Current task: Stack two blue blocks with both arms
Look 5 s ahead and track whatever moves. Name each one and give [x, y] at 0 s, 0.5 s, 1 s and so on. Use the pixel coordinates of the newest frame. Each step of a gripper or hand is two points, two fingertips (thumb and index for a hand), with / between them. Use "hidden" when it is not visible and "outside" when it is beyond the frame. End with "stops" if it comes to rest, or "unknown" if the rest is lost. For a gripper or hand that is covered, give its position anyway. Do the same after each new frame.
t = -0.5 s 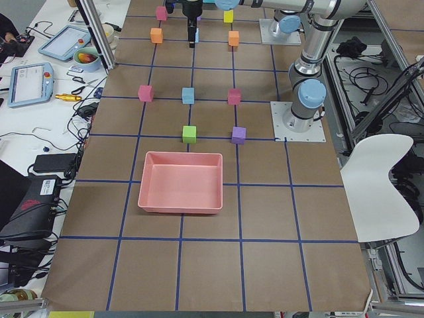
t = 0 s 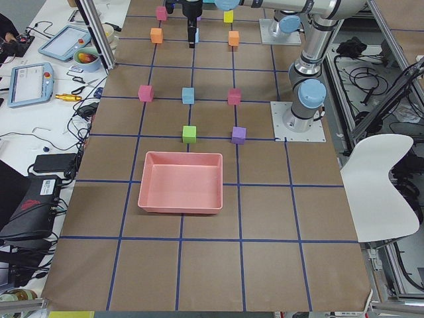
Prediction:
light blue block: [188, 95] [188, 95] [188, 95] [188, 95] [188, 95] [188, 95] [188, 95] [188, 95] [187, 93] [182, 91] [179, 84]
light blue block: [193, 35] hidden hidden hidden hidden [192, 35] [187, 33] [184, 32] hidden hidden hidden
right gripper: [192, 48]/[192, 42] [188, 60]/[188, 54] [183, 73]/[183, 66] [181, 84]/[180, 77] [183, 92]/[183, 85] [185, 98]/[185, 91] [187, 99]/[187, 92] [188, 99]/[188, 92] [187, 97]/[187, 91] [183, 94]/[183, 88] [179, 88]/[179, 82]
left gripper: outside outside outside outside outside [192, 36]/[192, 30] [188, 35]/[187, 29] [182, 39]/[182, 33] [175, 51]/[175, 45] [172, 60]/[172, 55] outside

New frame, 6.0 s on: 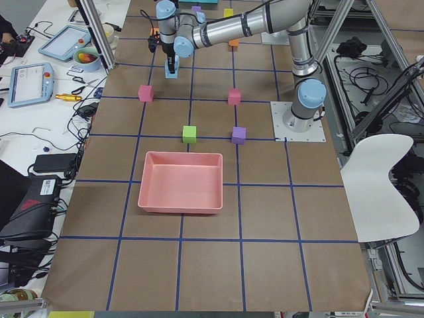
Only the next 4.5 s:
light blue block: [171, 70] [168, 54] [169, 53] stops
right gripper: [172, 74]/[172, 68] [169, 58]/[169, 52] [170, 57]/[170, 51] [171, 57]/[171, 51] [172, 57]/[172, 51] [172, 57]/[172, 50] [172, 56]/[171, 50] [179, 54]/[178, 47] [195, 49]/[195, 43] [195, 50]/[195, 44]
person's hand: [9, 40]/[14, 42] [10, 40]/[15, 42] [10, 39]/[16, 41] [11, 39]/[17, 41] [13, 34]/[18, 35] [16, 23]/[21, 22] [20, 12]/[24, 10] [30, 8]/[35, 7] [49, 14]/[55, 15] [51, 14]/[59, 11]

